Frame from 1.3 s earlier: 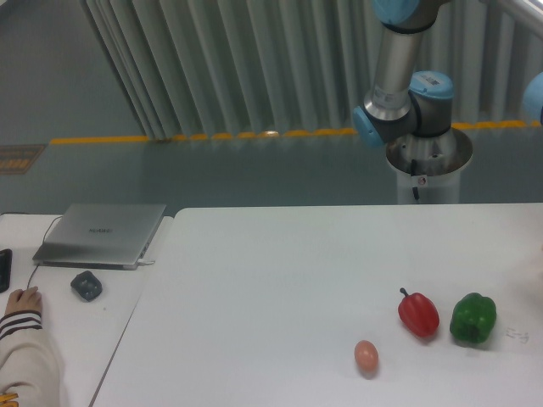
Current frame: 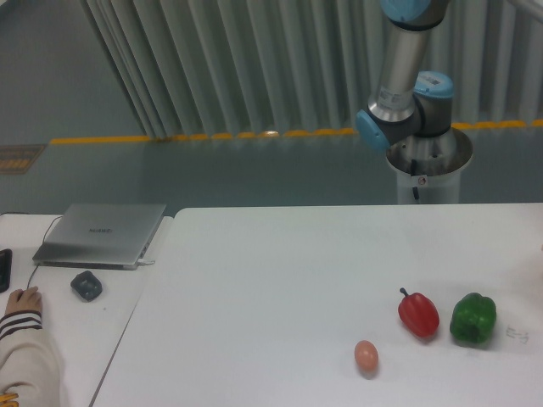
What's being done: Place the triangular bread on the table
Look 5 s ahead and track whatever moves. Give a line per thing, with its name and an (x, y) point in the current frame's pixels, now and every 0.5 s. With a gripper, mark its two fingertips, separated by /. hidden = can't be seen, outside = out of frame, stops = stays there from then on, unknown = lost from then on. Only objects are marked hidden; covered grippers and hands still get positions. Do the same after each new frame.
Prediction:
triangular bread: hidden hidden hidden hidden hidden hidden hidden hidden hidden (526, 270) (486, 266)
gripper: outside outside outside outside outside outside outside outside outside (535, 268)/(533, 267) (487, 244)/(482, 240)

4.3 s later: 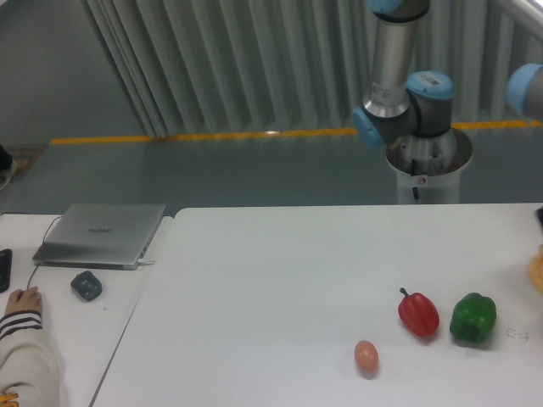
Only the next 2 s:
triangular bread: (540, 271) (499, 267) (459, 263) (444, 258) (444, 258)
gripper: outside (498, 252)/(495, 250) (497, 239)/(463, 218) (536, 239)/(492, 218) outside

